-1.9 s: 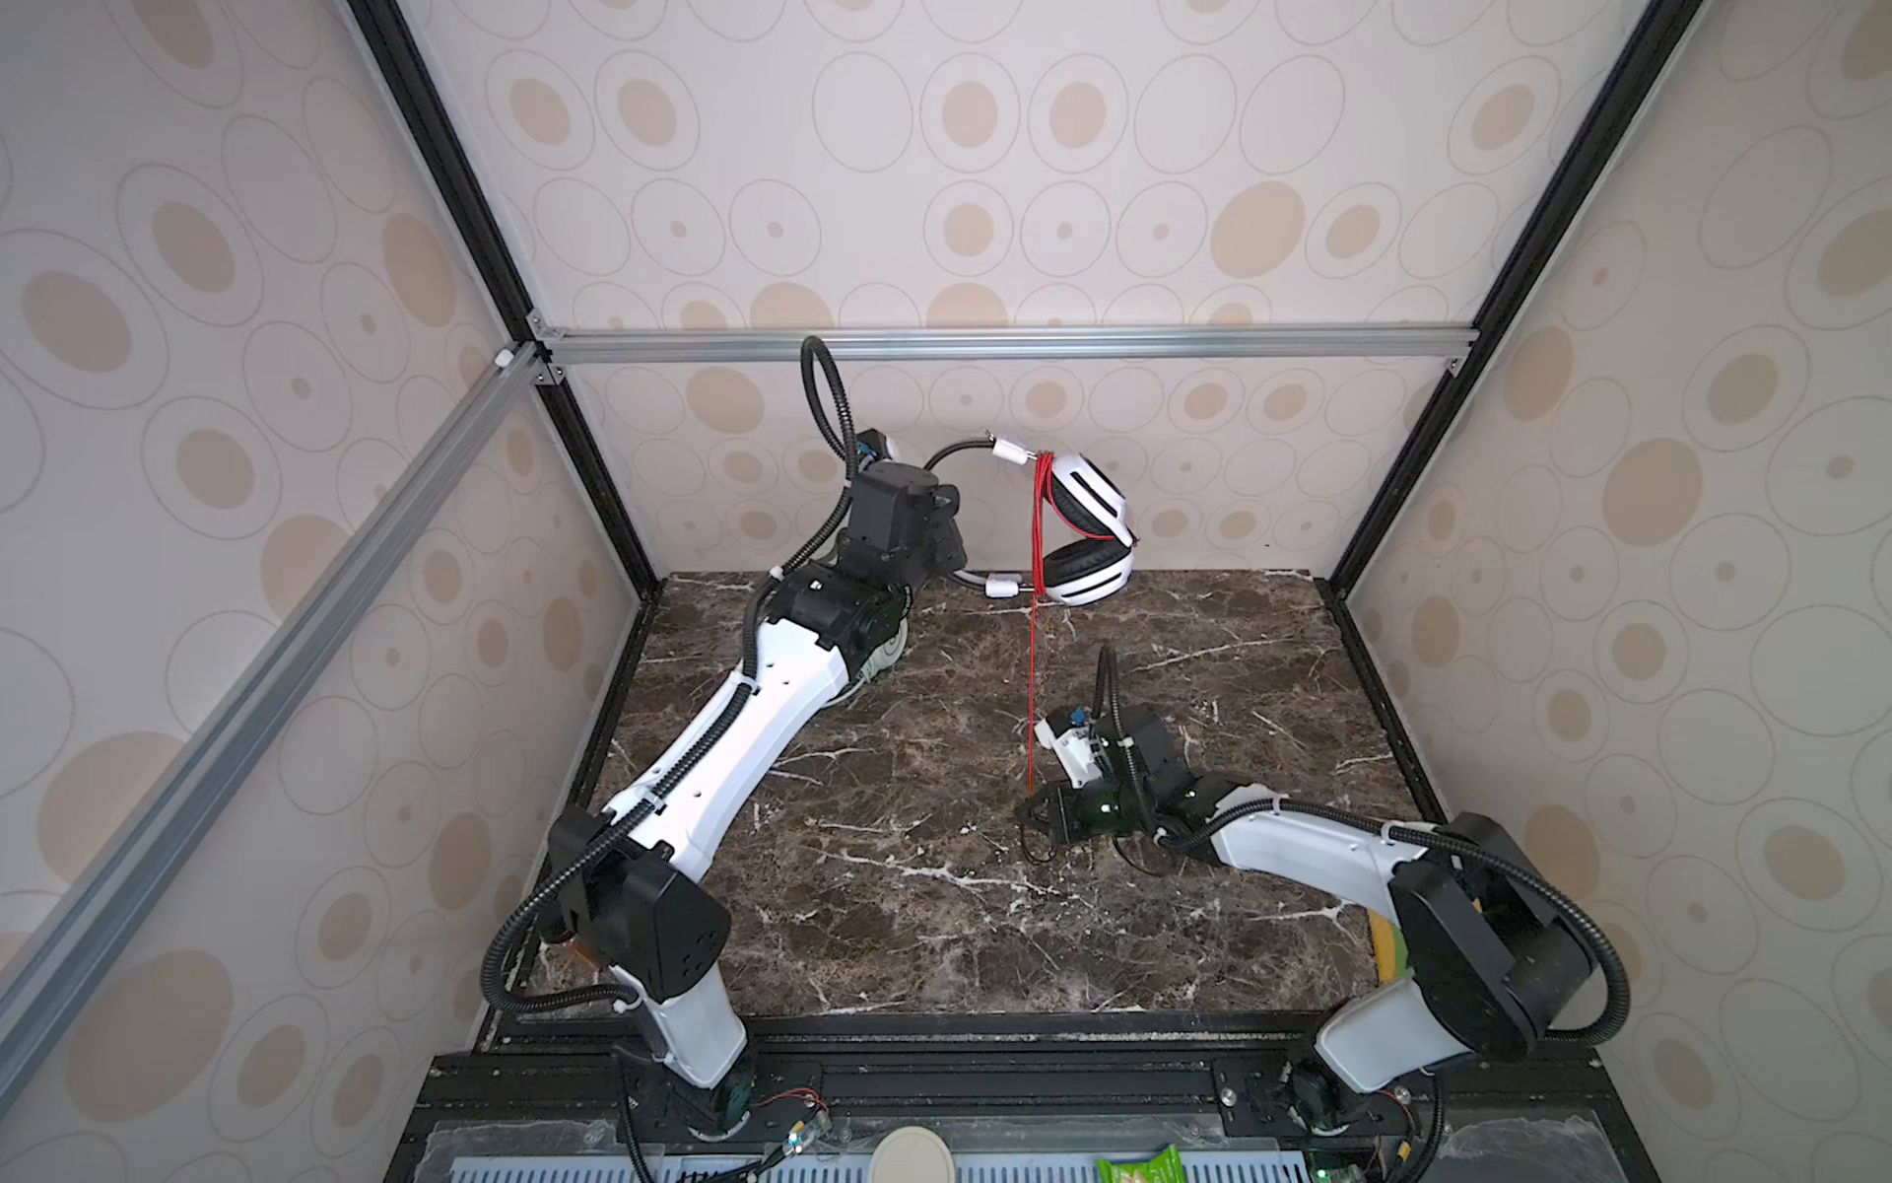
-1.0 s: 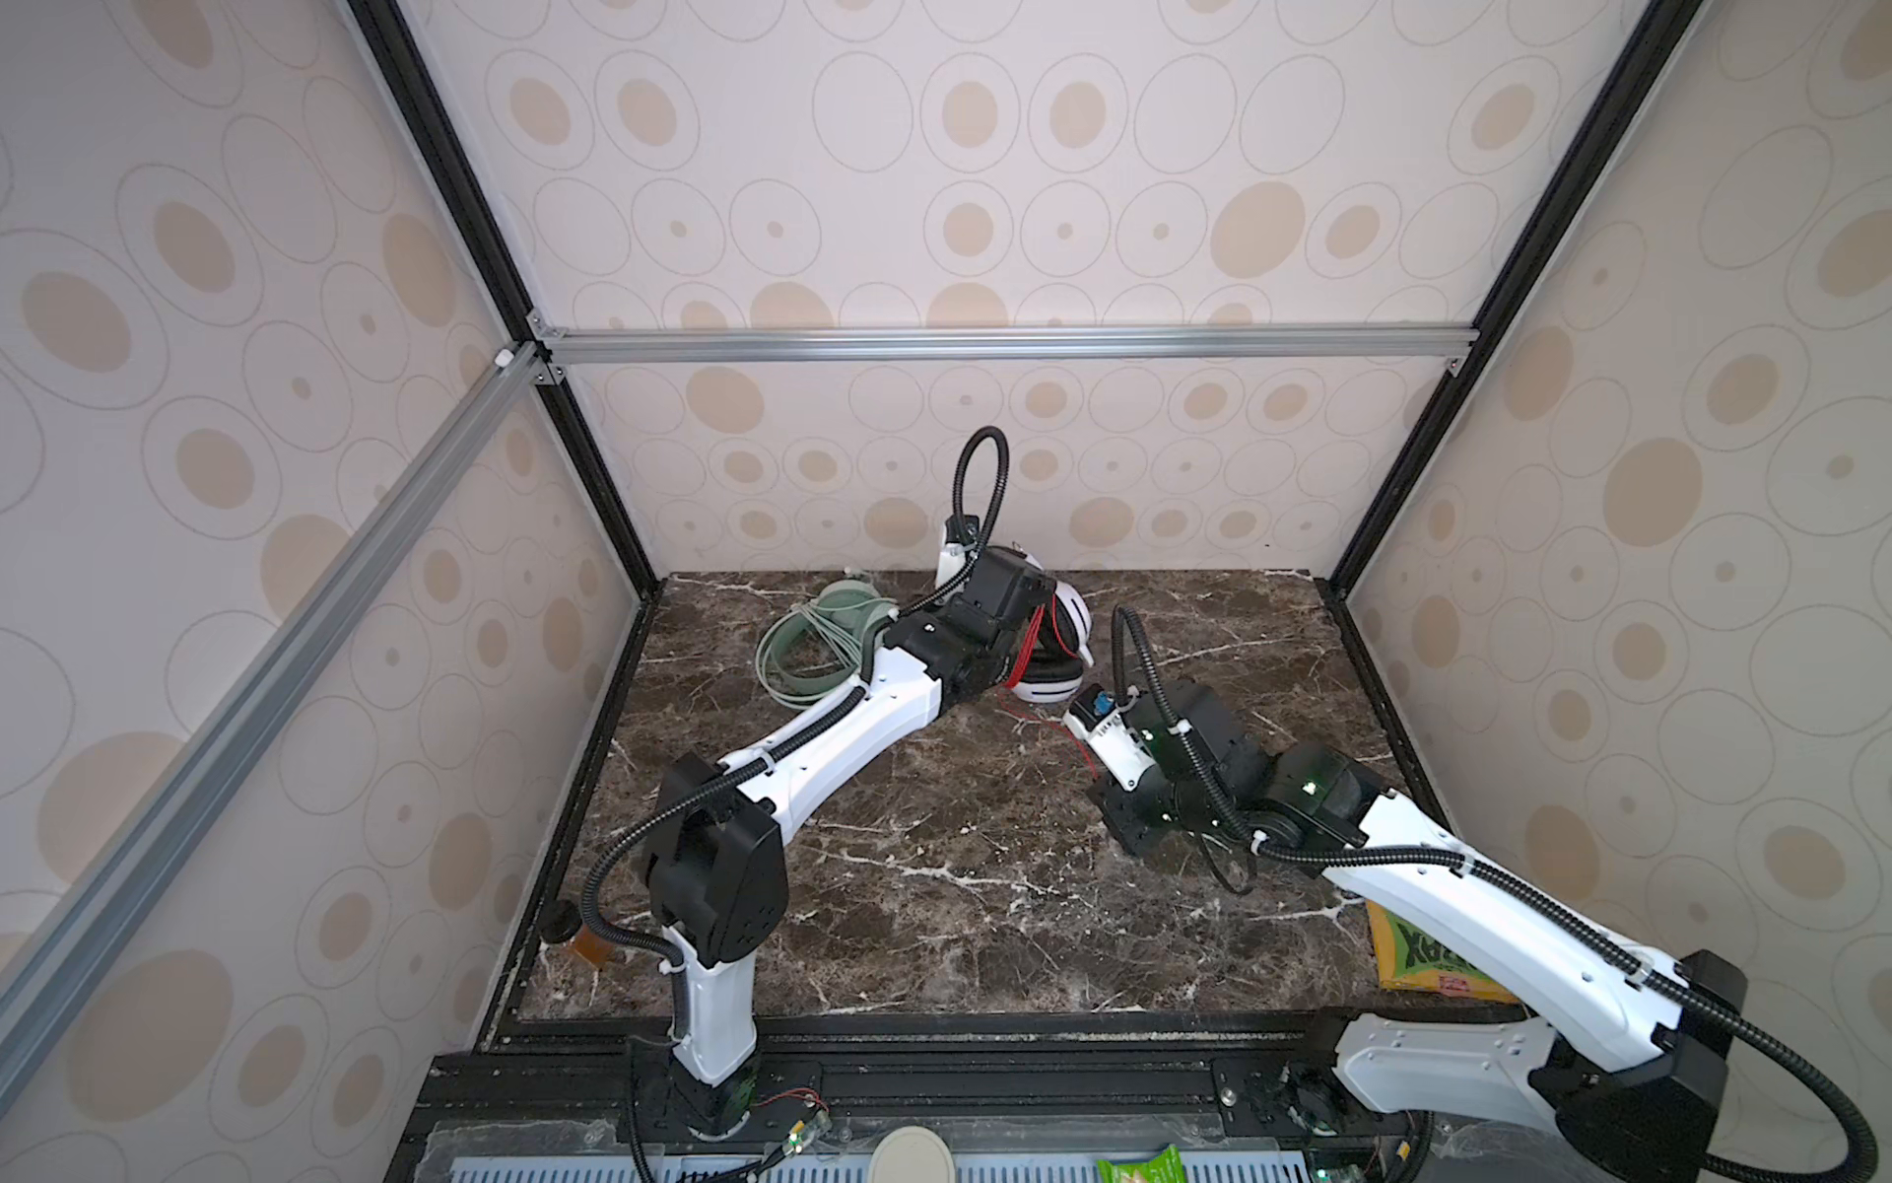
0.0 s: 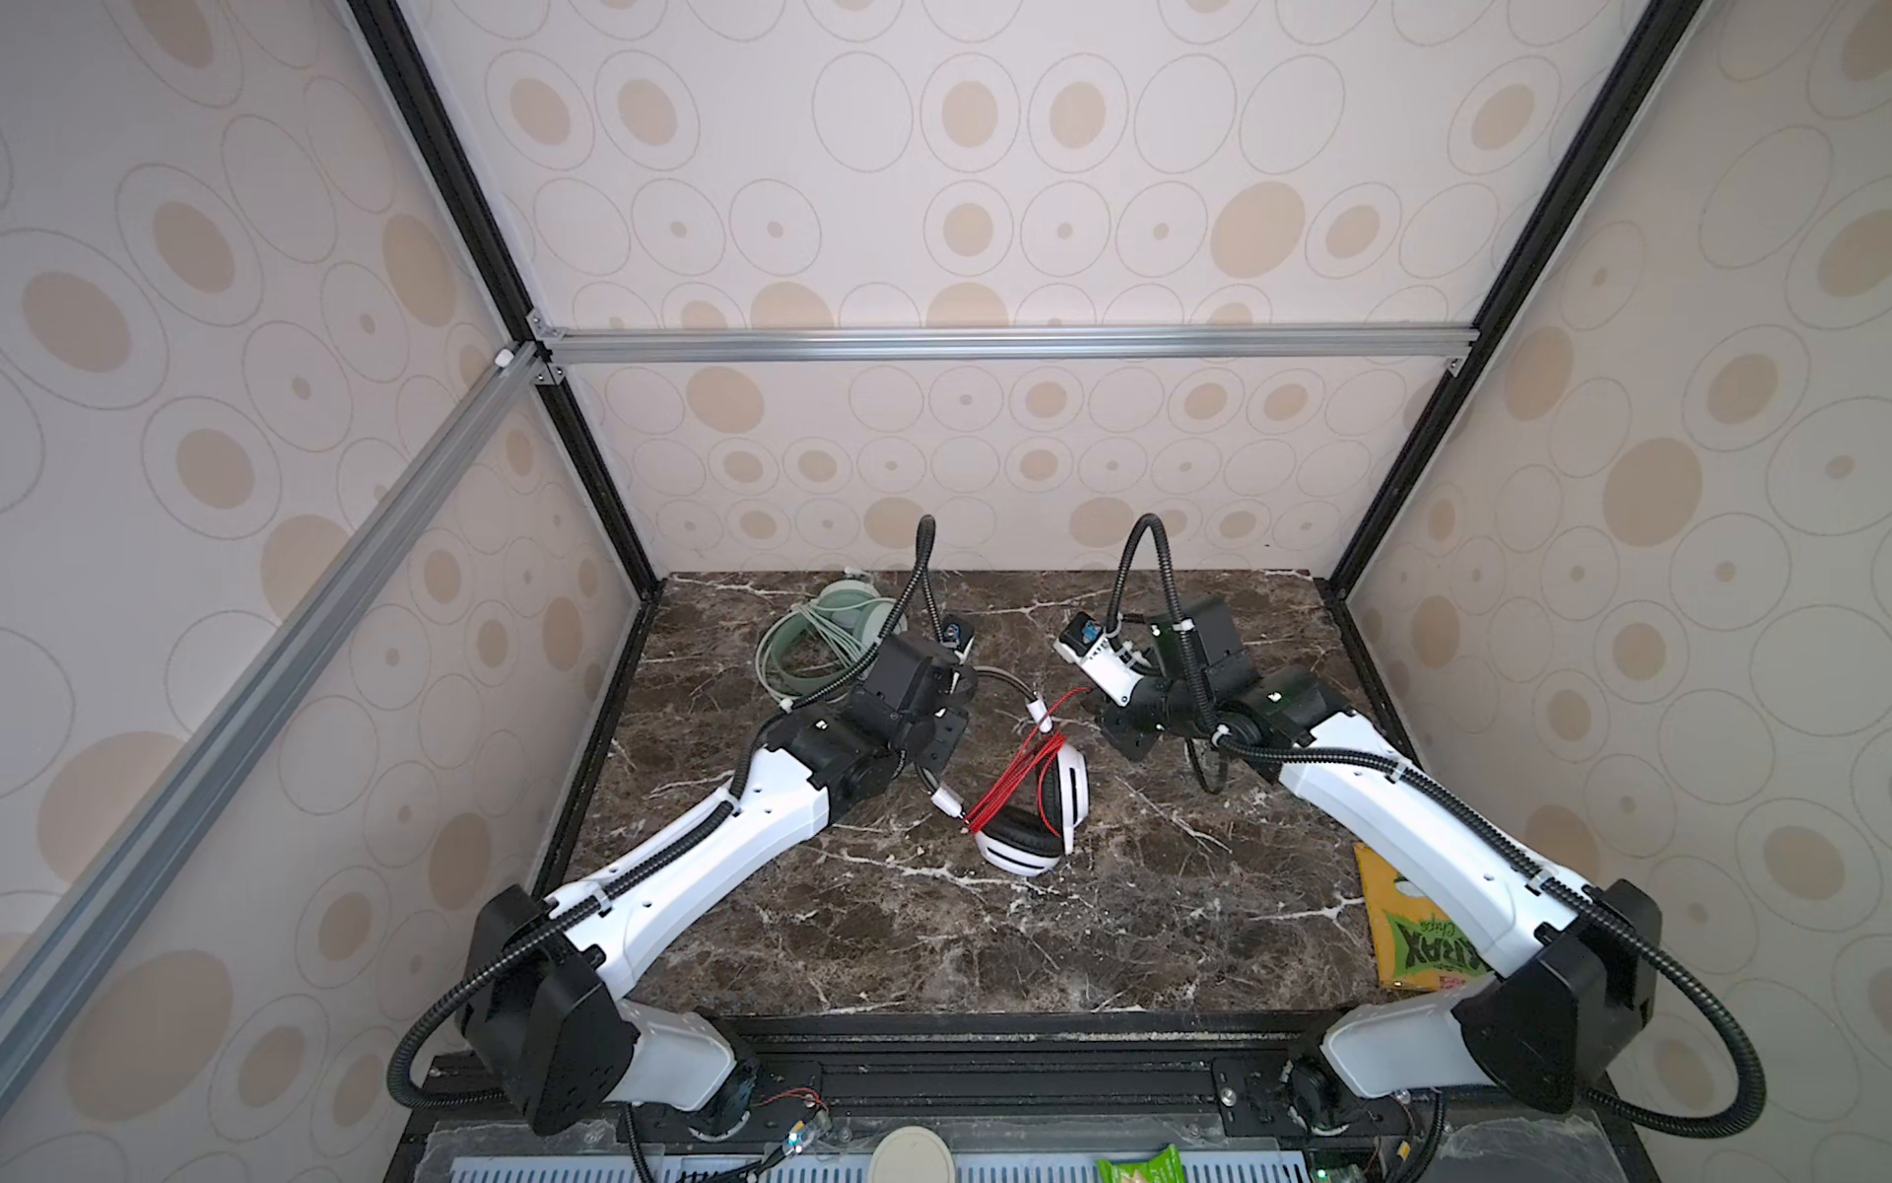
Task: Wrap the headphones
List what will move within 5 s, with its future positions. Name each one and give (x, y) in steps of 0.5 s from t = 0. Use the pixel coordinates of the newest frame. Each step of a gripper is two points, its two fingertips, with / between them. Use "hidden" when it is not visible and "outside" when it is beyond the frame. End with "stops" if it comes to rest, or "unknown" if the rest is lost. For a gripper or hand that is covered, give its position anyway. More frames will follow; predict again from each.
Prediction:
white and black headphones with red cable: (1017, 784) (1021, 787) (1035, 752) (1050, 716) (1059, 687) (1062, 661) (1064, 644) (1064, 641) (1064, 639) (1064, 639) (1060, 624)
left gripper: (952, 713)/(949, 701) (952, 711)/(949, 699) (952, 688)/(950, 675) (952, 665)/(951, 650) (952, 645)/(952, 630) (954, 627)/(954, 612) (955, 615)/(955, 600) stops

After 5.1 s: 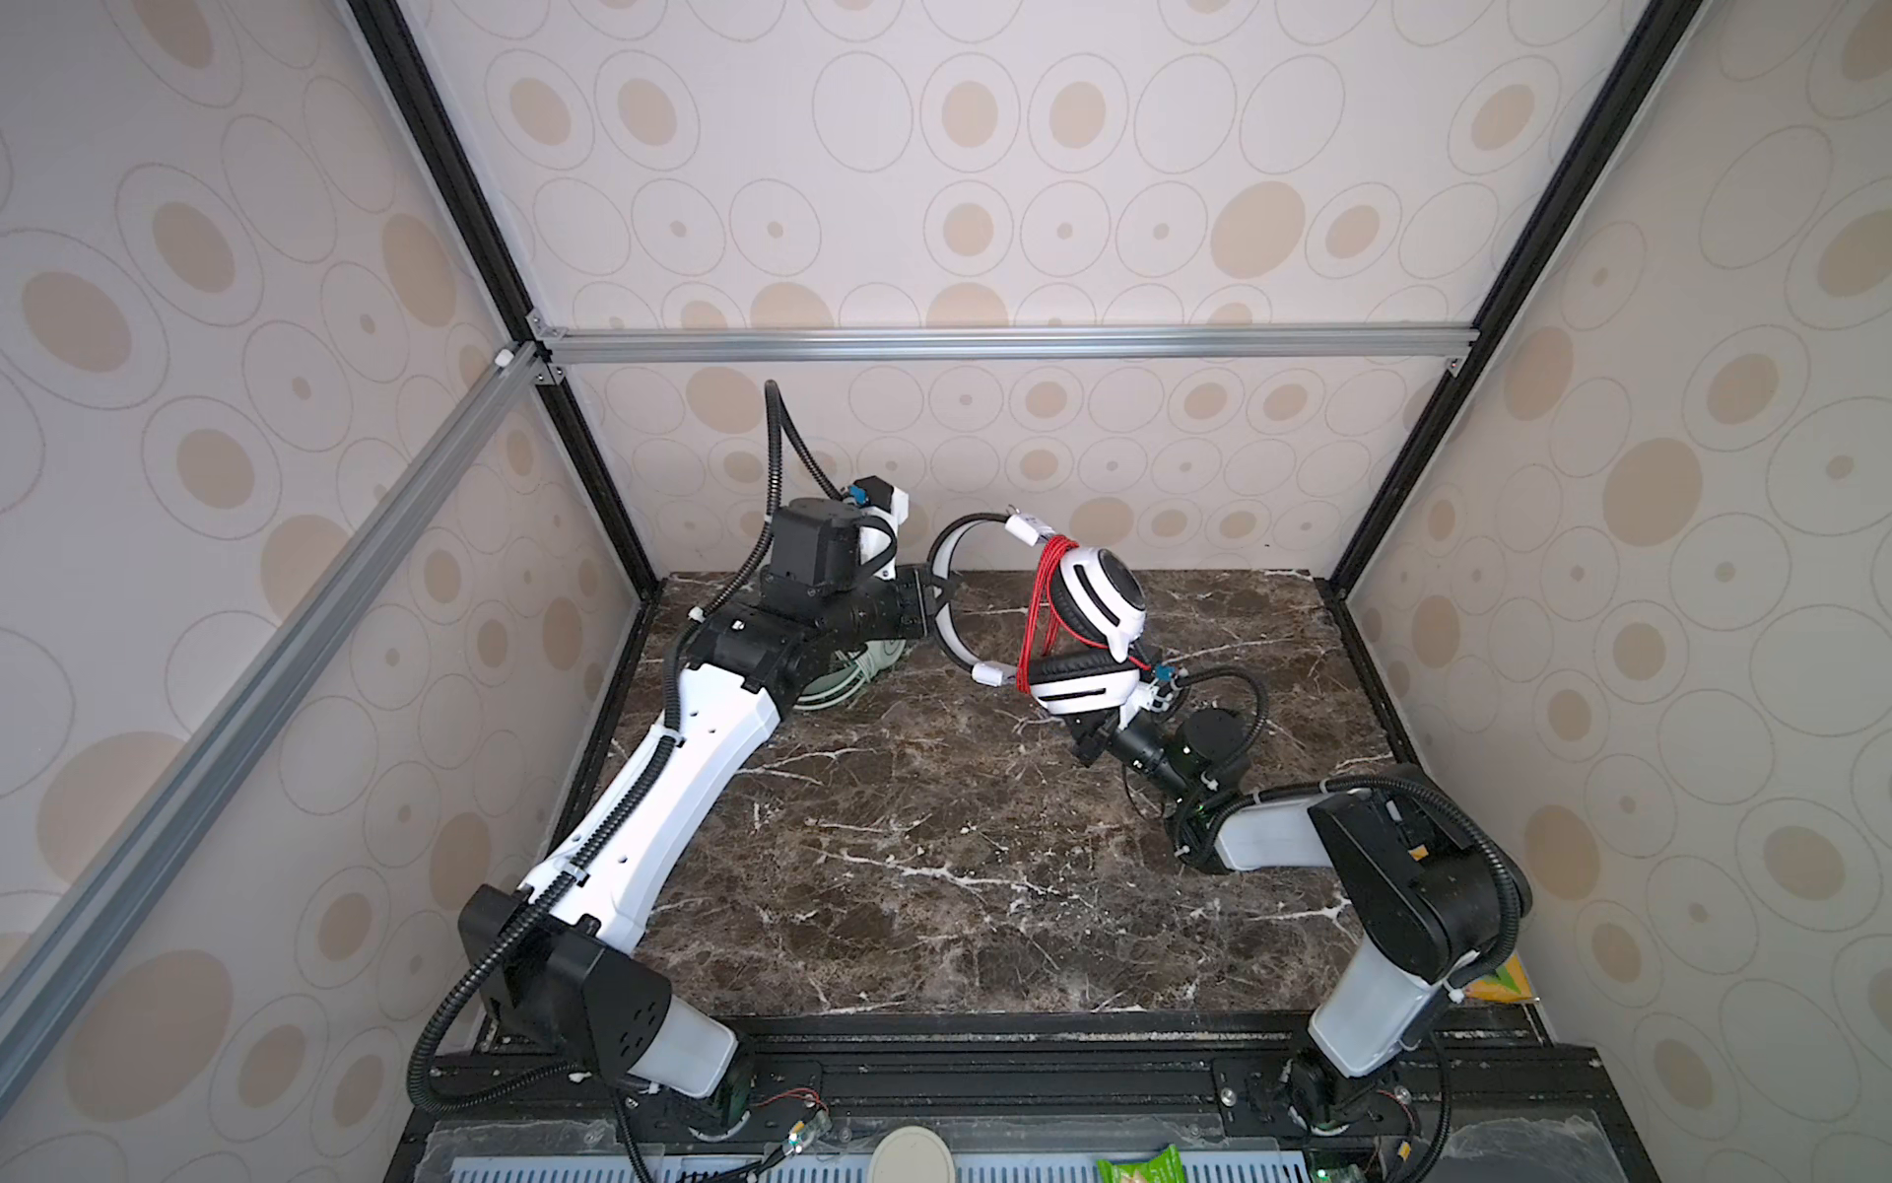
white and black headphones with red cable: (1058, 618) (1008, 597) (1002, 633) (1041, 680) (1053, 686) (1065, 692) stops
left gripper: (949, 597)/(949, 583) (899, 621)/(893, 606) (899, 660)/(893, 645) (984, 686)/(979, 671) (989, 687)/(983, 673) (994, 688)/(987, 675) (999, 689)/(990, 677) (988, 684)/(974, 652) (928, 739)/(916, 688) (877, 795)/(863, 731) (843, 797)/(817, 739)
right gripper: (1079, 731)/(1082, 722) (1023, 733)/(1026, 725) (1014, 781)/(1017, 772) (1058, 793)/(1061, 784) (1064, 795)/(1067, 786) (1070, 797)/(1073, 788) (1076, 799)/(1079, 790) (1083, 813)/(1086, 794) (1154, 825)/(1153, 785) (1205, 827)/(1208, 770) (1205, 821)/(1222, 764)

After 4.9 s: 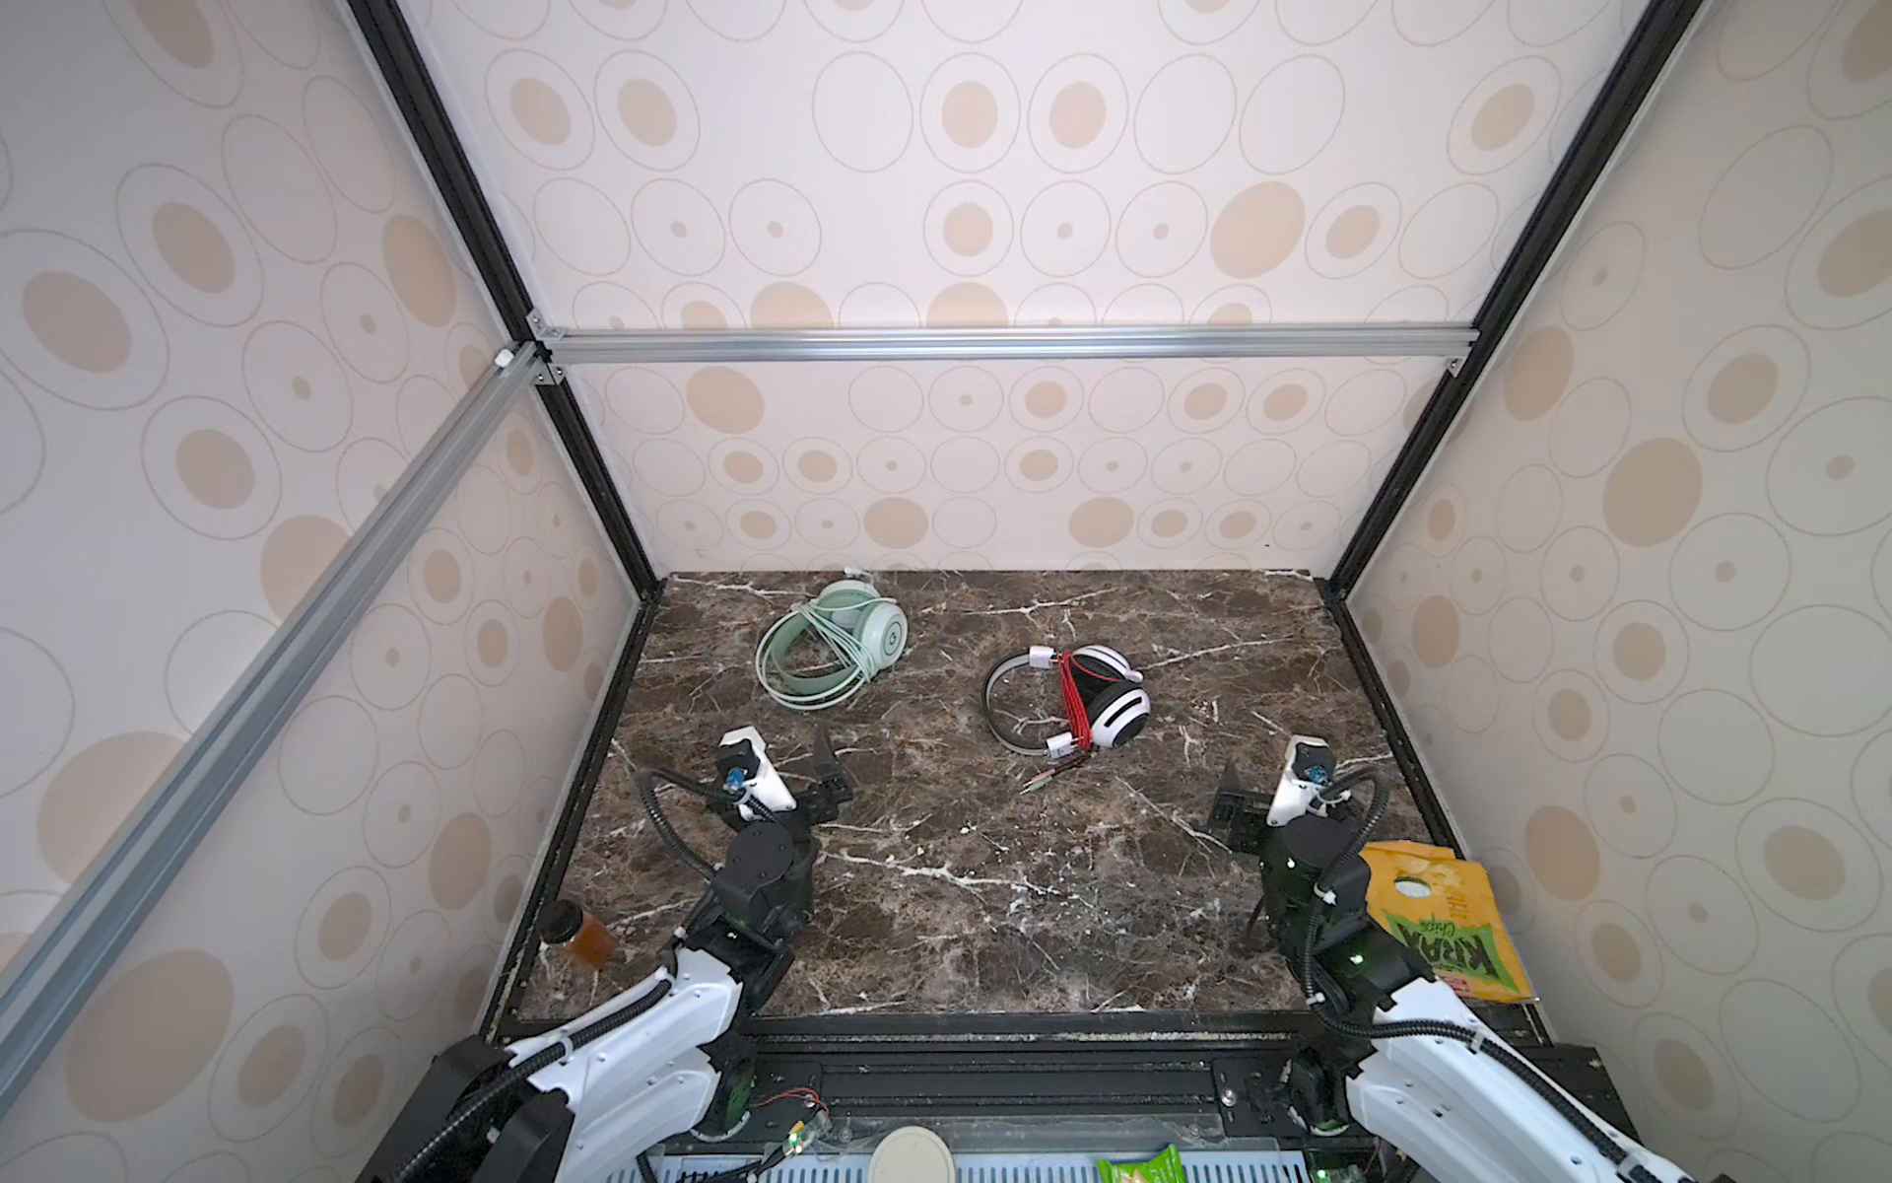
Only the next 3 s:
left gripper: (848, 793)/(822, 733) (828, 809)/(804, 756) (814, 812)/(778, 771) (797, 795)/(763, 757) (788, 807)/(766, 768) (796, 804)/(777, 764) (801, 784)/(783, 742)
right gripper: (1212, 822)/(1230, 763) (1186, 816)/(1202, 765) (1181, 809)/(1193, 761) (1190, 790)/(1202, 746) (1196, 802)/(1209, 760) (1197, 799)/(1209, 756) (1194, 778)/(1206, 733)

